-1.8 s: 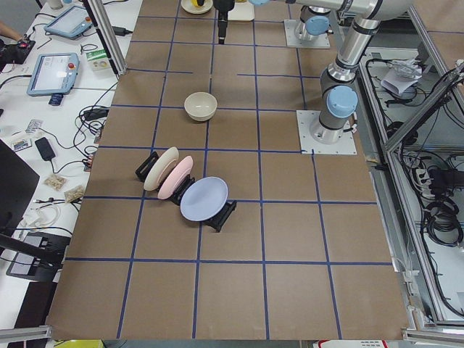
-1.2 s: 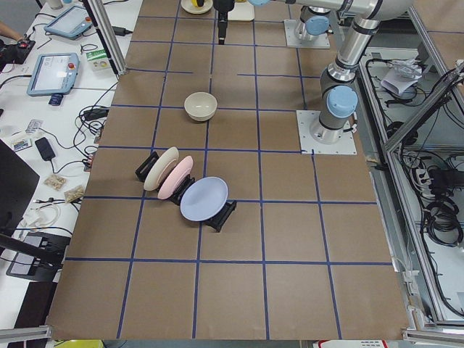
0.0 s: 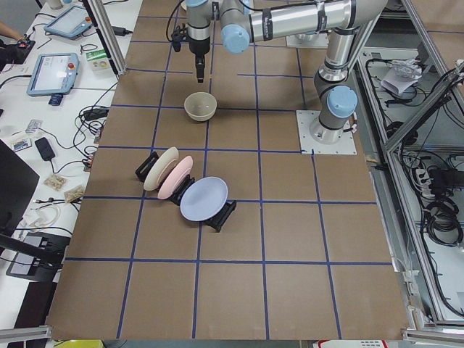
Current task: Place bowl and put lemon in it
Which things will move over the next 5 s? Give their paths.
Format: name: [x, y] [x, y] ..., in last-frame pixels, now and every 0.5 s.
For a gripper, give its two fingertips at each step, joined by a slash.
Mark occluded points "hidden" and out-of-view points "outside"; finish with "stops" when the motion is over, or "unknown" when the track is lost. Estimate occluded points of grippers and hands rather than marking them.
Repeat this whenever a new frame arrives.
cream bowl: [201, 107] [201, 107] [201, 107] [201, 107] [199, 106] [198, 105] [199, 98] [203, 82] [206, 67] [209, 64] [211, 66]
right gripper: [200, 83]/[200, 78] [199, 97]/[199, 91] [199, 111]/[198, 104] [198, 125]/[197, 116] [197, 123]/[197, 116] [197, 120]/[197, 116] [199, 110]/[199, 108] [203, 94]/[203, 92] [208, 78]/[208, 75] [210, 74]/[210, 72] [211, 77]/[211, 74]

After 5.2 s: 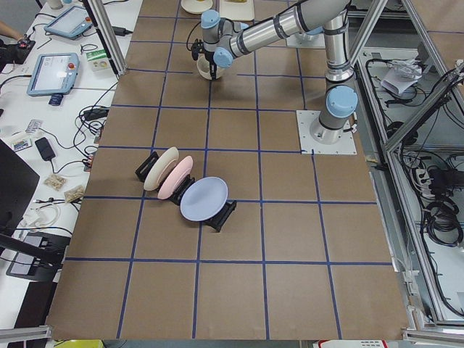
yellow lemon: hidden hidden hidden [201, 51] [204, 55] [209, 62] [211, 64] stops
right gripper: [213, 80]/[212, 73] [209, 80]/[208, 73] [211, 69]/[209, 63] [219, 55]/[218, 49] [221, 50]/[221, 44] stops
left gripper: outside outside outside [202, 57]/[202, 49] [205, 61]/[205, 53] [210, 67]/[209, 59] [212, 69]/[211, 62] [213, 71]/[212, 64] [212, 70]/[211, 61] [210, 61]/[209, 52] [201, 23]/[201, 16]

